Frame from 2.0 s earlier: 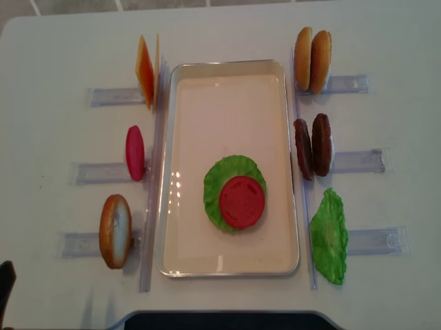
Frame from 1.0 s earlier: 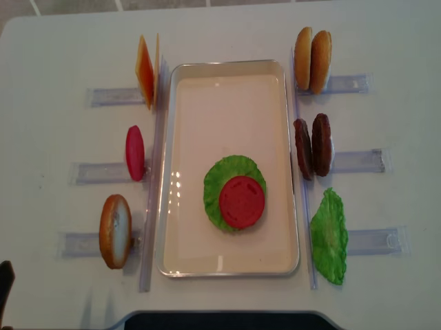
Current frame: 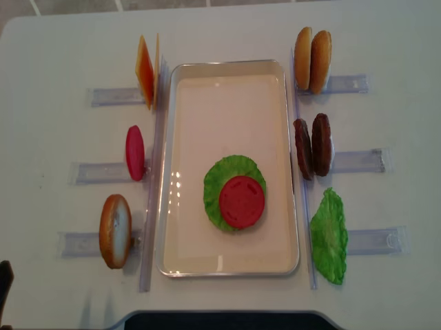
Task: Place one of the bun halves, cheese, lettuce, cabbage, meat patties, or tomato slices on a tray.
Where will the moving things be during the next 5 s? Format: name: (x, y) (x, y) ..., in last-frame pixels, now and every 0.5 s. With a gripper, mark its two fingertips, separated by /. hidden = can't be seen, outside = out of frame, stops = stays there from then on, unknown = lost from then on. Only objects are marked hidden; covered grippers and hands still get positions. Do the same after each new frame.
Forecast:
right gripper: outside outside outside outside outside outside outside outside outside (404, 133)/(431, 132) (356, 133)/(383, 131)

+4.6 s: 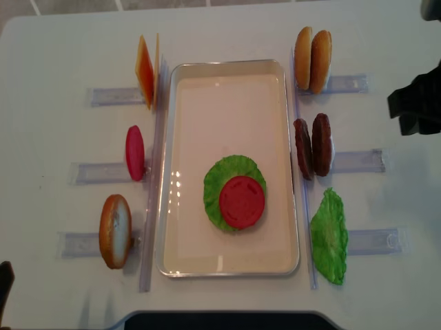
brown meat patty: (304, 149) (304, 149) (304, 149) (304, 149) (304, 149) (304, 149) (304, 149) (305, 149) (309, 149) (311, 135) (281, 166)
right gripper: (404, 133)/(431, 132) (349, 133)/(376, 131) (297, 133)/(324, 130) (288, 136)/(317, 132) (287, 139)/(315, 136) (285, 143)/(313, 140) (285, 147)/(312, 143) (287, 151)/(313, 146) (300, 148)/(314, 145) (307, 127)/(318, 126) (270, 159)/(280, 162)

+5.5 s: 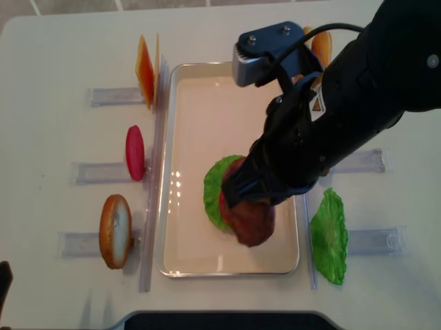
brown meat patty: (248, 202) (224, 209) (223, 173) (225, 179) (231, 194) (233, 188) (233, 187) (231, 188) (231, 189) (233, 190) (234, 191)
right gripper: (228, 198)/(238, 203) (226, 199)/(233, 205) (229, 162)/(235, 168) (230, 169)/(236, 174) (235, 184)/(241, 189) (237, 179)/(243, 183) (236, 177)/(243, 182) (234, 178)/(242, 184) (233, 180)/(245, 186) (234, 181)/(252, 188) (235, 181)/(257, 188)

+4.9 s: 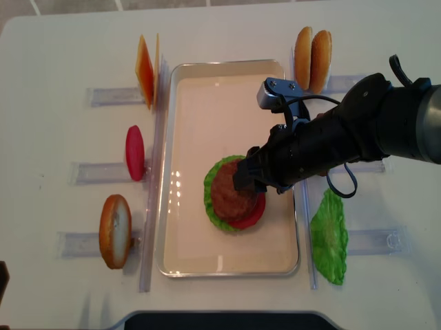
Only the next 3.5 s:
right gripper: (235, 182)/(256, 189) (235, 175)/(258, 184) (242, 174)/(265, 184) (266, 173)/(289, 184) (347, 158)/(376, 173) outside outside outside

